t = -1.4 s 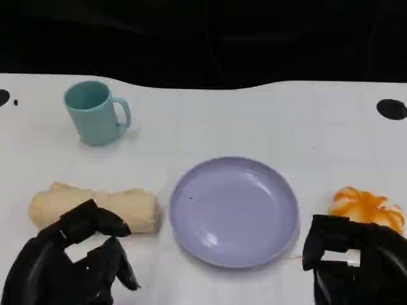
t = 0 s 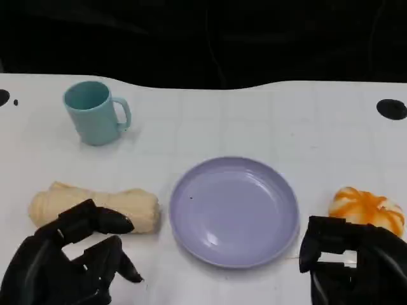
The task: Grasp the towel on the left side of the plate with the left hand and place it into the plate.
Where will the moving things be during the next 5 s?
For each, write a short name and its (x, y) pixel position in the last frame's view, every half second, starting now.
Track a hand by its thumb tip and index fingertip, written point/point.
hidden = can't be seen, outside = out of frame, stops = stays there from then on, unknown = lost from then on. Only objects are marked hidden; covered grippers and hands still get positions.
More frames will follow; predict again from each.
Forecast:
rolled beige towel: (95, 210) (95, 210) (95, 210) (93, 212) (91, 213) (90, 225) (112, 194) (177, 190) (209, 197) (226, 211) (230, 204)
left black robot hand: (140, 280)/(132, 227) (136, 262)/(136, 194) (132, 245)/(141, 161) (122, 243)/(133, 176) (112, 240)/(124, 191) (116, 247)/(126, 207) (132, 220)/(140, 177) (191, 218)/(206, 172) (221, 225)/(239, 181) (213, 227)/(244, 170) (198, 209)/(230, 143)
right black robot hand: (323, 304)/(303, 271) (322, 304)/(302, 270) (322, 304)/(301, 270) (321, 304)/(301, 272) (320, 304)/(300, 274) (320, 304)/(300, 275) (319, 304)/(299, 274) (319, 304)/(298, 274) stops

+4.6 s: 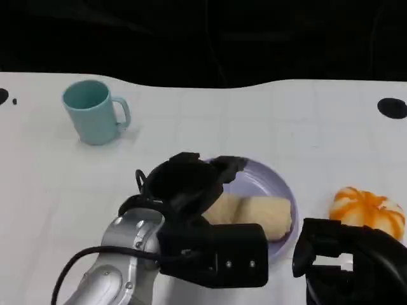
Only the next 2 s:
rolled beige towel: (229, 214) (231, 201) stops
left black robot hand: (210, 227)/(244, 166) (195, 204)/(227, 137) (185, 211)/(198, 166) (170, 248)/(170, 195) (154, 284)/(143, 224)

